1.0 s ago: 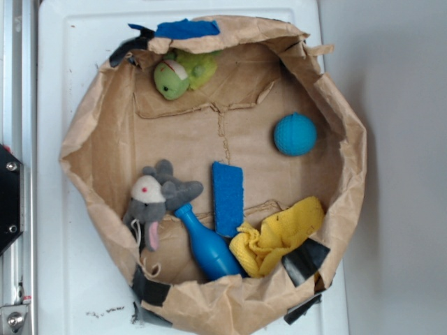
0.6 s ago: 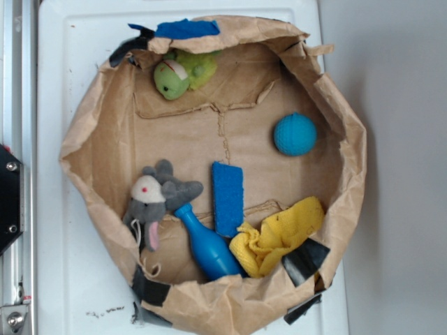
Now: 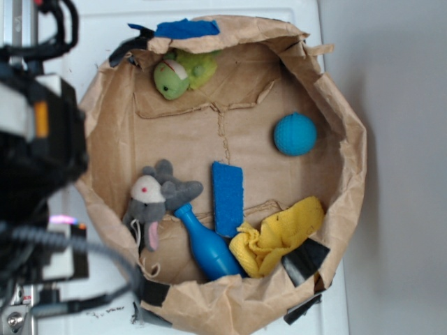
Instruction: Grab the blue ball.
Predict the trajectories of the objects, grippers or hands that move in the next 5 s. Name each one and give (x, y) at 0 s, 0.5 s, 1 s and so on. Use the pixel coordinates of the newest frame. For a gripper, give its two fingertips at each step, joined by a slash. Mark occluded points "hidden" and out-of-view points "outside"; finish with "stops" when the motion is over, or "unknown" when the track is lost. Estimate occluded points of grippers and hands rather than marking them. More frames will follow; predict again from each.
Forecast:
robot's right gripper: (74, 128)/(84, 235) (102, 117)/(130, 208) (101, 117)/(129, 208) (104, 116)/(133, 206) (155, 112)/(177, 194) (174, 109)/(191, 185) (217, 130)/(236, 204) (243, 144)/(263, 211) (242, 145)/(262, 212) (272, 144)/(270, 210) (263, 123)/(253, 191)

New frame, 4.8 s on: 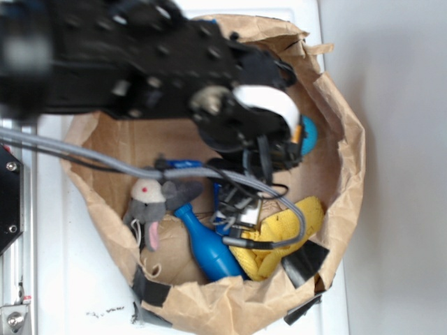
blue ball: (295, 135) (295, 135) (295, 135) (295, 135) hidden hidden hidden hidden hidden hidden (232, 174)
robot's right gripper: (268, 132)/(258, 199) (259, 108)/(252, 175) (262, 99)/(258, 163) (280, 92)/(281, 154) (297, 88)/(301, 149) (303, 104)/(304, 161) (298, 115)/(299, 149) (298, 119)/(299, 146) (291, 130)/(293, 159) (268, 150)/(269, 184) (245, 145)/(247, 183)

